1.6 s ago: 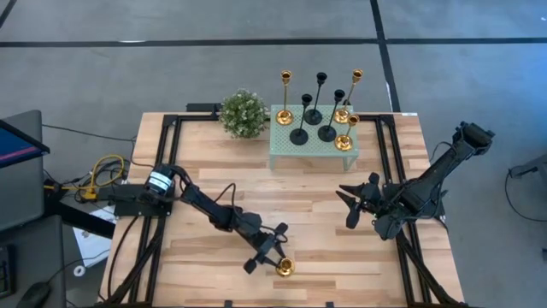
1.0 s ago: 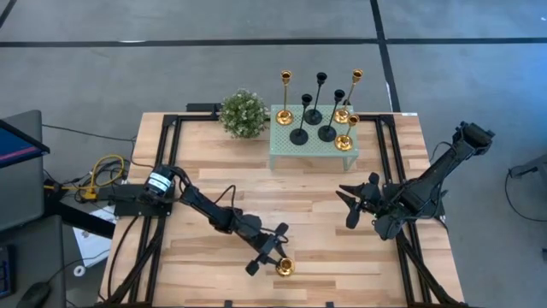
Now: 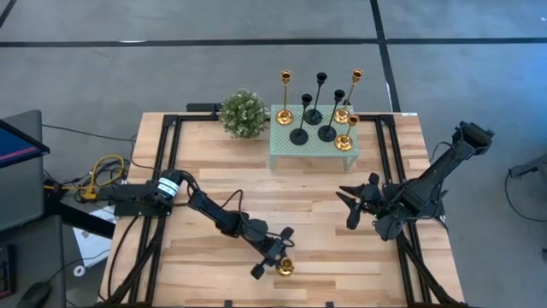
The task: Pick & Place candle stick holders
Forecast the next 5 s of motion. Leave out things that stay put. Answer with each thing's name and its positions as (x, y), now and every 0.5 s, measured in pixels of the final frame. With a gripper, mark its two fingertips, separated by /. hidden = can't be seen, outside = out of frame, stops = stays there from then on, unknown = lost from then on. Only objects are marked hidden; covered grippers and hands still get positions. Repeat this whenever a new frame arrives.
short gold candlestick holder: (285, 267) (285, 232) (284, 189) (282, 144) (282, 135) stops
robot's left gripper: (293, 271)/(291, 273) (294, 257)/(294, 258) (296, 199)/(295, 200) (288, 137)/(288, 137) (290, 132)/(290, 132) (289, 127)/(289, 127) (290, 130)/(291, 130) stops

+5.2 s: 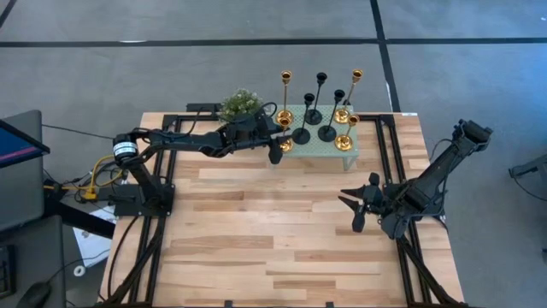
robot's left gripper: (289, 129)/(292, 135) (289, 126)/(293, 137) (287, 123)/(292, 135) (274, 128)/(278, 140) (267, 137)/(271, 148) (266, 154)/(267, 160) (258, 167)/(258, 167) (256, 173)/(256, 174) (257, 173)/(257, 173) (251, 176)/(251, 177) (231, 177)/(231, 177)

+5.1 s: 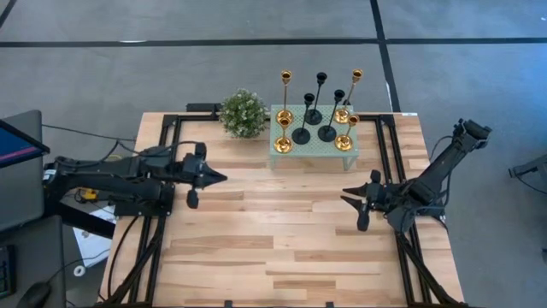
robot's left gripper: (227, 177)/(227, 178) (217, 181)/(217, 181) (213, 182)/(213, 182) (216, 186)/(216, 186) (216, 179)/(216, 179) (212, 161)/(212, 162) (217, 169)/(217, 169) stops
robot's right gripper: (341, 196)/(342, 191) (341, 195)/(343, 190) (341, 195)/(343, 190) (341, 195)/(343, 190) (341, 195)/(343, 190) (341, 195)/(343, 190) (341, 195)/(343, 190) (343, 193)/(345, 188) (345, 214)/(344, 207) (337, 214)/(334, 208) (354, 202)/(351, 196)

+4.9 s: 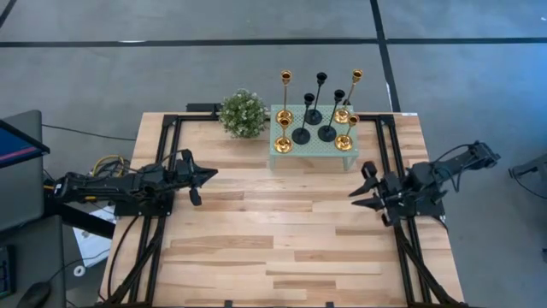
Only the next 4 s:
robot's right gripper: (351, 203)/(349, 197) (365, 197)/(362, 190) (363, 199)/(360, 193) (354, 216)/(351, 210) stops

